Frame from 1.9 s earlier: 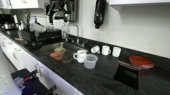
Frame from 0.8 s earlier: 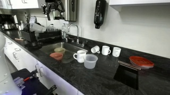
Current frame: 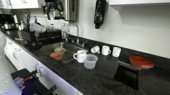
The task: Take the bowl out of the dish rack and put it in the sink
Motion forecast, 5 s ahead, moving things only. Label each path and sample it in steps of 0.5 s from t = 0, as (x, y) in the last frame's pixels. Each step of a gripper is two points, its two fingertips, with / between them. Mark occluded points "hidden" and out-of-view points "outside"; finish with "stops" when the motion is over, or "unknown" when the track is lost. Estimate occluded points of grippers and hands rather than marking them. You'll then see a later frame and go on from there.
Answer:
gripper: (62, 18)/(50, 19) (57, 18)/(47, 20) (55, 19)/(46, 20) (55, 19)/(45, 20) (50, 19)/(41, 21) (49, 21)/(41, 22) (49, 21)/(41, 22) (47, 21)/(39, 22) (46, 22)/(40, 22) (46, 22)/(40, 21) (44, 22)/(38, 21)

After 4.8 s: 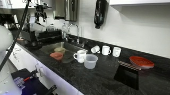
clear rectangular plastic bowl: (39, 28) (39, 28) (39, 28) (39, 28) (39, 28) (39, 28) (39, 28) (38, 28) (38, 27) (39, 26) (42, 24)
gripper: (44, 22)/(39, 21) (43, 23)/(39, 21) (41, 25)/(37, 22) (41, 25)/(37, 23) (40, 27)/(36, 24) (38, 27)/(35, 24) (38, 28)/(36, 26) (37, 28)/(37, 27) (37, 27)/(37, 27) (39, 26)/(39, 26) (44, 23)/(44, 23)

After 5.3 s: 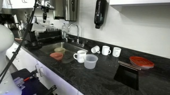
clear rectangular plastic bowl: (43, 23) (43, 24) (43, 24) (44, 25) (47, 27) (51, 31) (52, 34) (54, 37) (59, 43) (65, 48) (66, 53)
gripper: (44, 23)/(44, 23) (42, 23)/(42, 23) (40, 24)/(40, 24) (40, 24)/(41, 24) (45, 25)/(45, 25) (44, 30)/(45, 30) (44, 34)/(45, 34) (44, 34)/(45, 34) (52, 38)/(52, 38) (57, 45)/(58, 45) (60, 52)/(60, 52)

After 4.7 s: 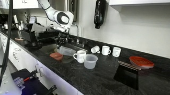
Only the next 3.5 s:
clear rectangular plastic bowl: (66, 51) (66, 54) (66, 57) (66, 60) stops
gripper: (58, 49)/(59, 49) (60, 53)/(60, 54) (59, 55)/(59, 55) (58, 58)/(59, 58) (59, 59)/(61, 59) (57, 59)/(63, 60) (57, 53)/(65, 54) (55, 50)/(63, 51)

